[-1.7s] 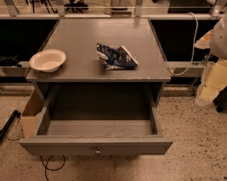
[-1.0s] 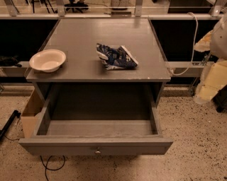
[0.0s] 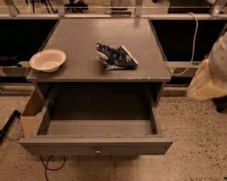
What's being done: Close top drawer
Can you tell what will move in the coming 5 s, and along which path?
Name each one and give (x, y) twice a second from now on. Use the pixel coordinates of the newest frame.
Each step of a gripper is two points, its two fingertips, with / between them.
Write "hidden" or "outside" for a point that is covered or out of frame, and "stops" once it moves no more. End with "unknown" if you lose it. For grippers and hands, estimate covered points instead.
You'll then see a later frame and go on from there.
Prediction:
white robot gripper with yellow fingers: (188, 93)/(188, 96) (166, 120)/(167, 123) (153, 132)/(154, 135) (145, 136)/(146, 139) (142, 139)/(143, 142) (139, 148)/(141, 151) (136, 157)/(137, 160) (129, 161)/(130, 163) (131, 159)/(132, 162) stops

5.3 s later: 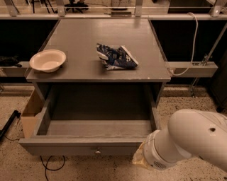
grey top drawer: (97, 119) (97, 119) (97, 119) (97, 119) (97, 119) (97, 119) (97, 119) (98, 116) (98, 112) (98, 110) (99, 108)
white robot gripper with yellow fingers: (133, 160)/(133, 163) (131, 160)/(132, 162) (127, 160)/(127, 163) (121, 161)/(122, 163) (118, 161)/(120, 163) (120, 162)/(121, 165) (124, 151)/(121, 174) (123, 142)/(118, 176) (122, 134)/(115, 178) (122, 129)/(114, 171) (135, 122)/(126, 159)

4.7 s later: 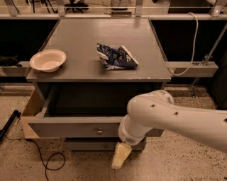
grey top drawer: (99, 110) (99, 107) (99, 106) (99, 106) (99, 106) (99, 106) (99, 106) (99, 106) (99, 106) (99, 106) (99, 103)
white robot gripper with yellow fingers: (124, 127)/(115, 167) (140, 119)/(132, 156) (143, 120)/(137, 146) (138, 131)/(137, 139) (132, 133)/(133, 136) (126, 131)/(127, 134) (125, 128)/(126, 132) (126, 125)/(127, 129) (126, 125)/(127, 128) (126, 125)/(127, 128) (128, 116)/(126, 136)

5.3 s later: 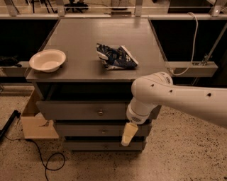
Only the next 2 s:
white robot gripper with yellow fingers: (130, 107)/(124, 144) (129, 112)/(125, 138) (129, 111)/(125, 138) (127, 107)/(123, 140) (124, 104)/(119, 137)

